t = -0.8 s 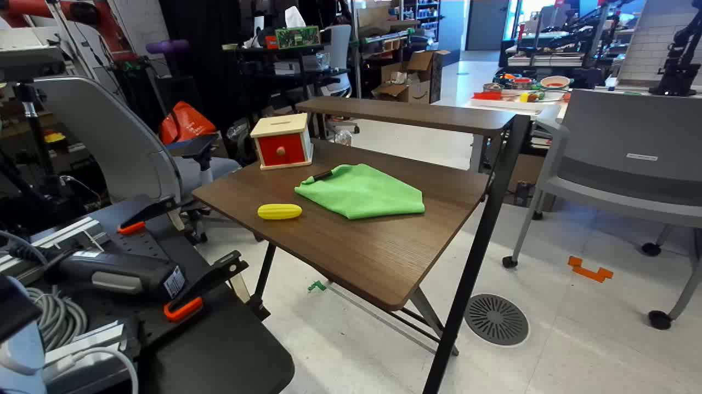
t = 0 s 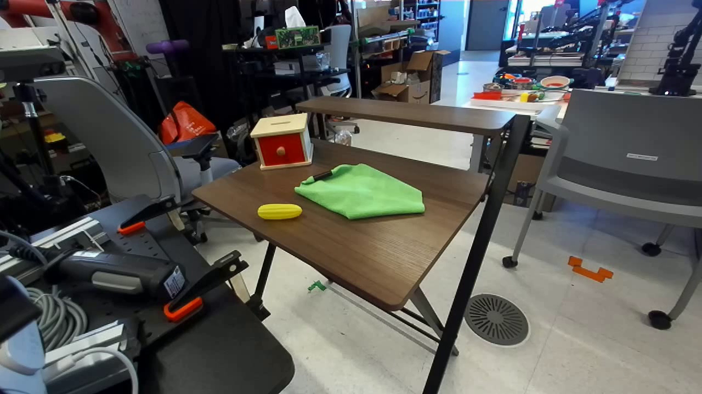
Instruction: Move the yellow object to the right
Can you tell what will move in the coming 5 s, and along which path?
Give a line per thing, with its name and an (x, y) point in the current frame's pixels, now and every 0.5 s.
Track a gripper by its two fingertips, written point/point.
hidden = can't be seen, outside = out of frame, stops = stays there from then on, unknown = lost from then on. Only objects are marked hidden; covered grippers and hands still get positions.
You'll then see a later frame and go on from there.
yellow toy corn: (280, 211) (280, 211) (280, 211) (280, 211) (280, 211) (280, 211) (284, 210) (312, 197) (341, 184) (369, 198) (384, 233)
gripper: outside outside/(153, 9) (214, 104)/(219, 100) (227, 157)/(232, 144) (248, 198)/(255, 180) (270, 221)/(277, 203) (282, 219)/(286, 209) (292, 198)/(294, 191) (335, 177)/(336, 171) (376, 208)/(377, 200) (387, 248)/(387, 239)

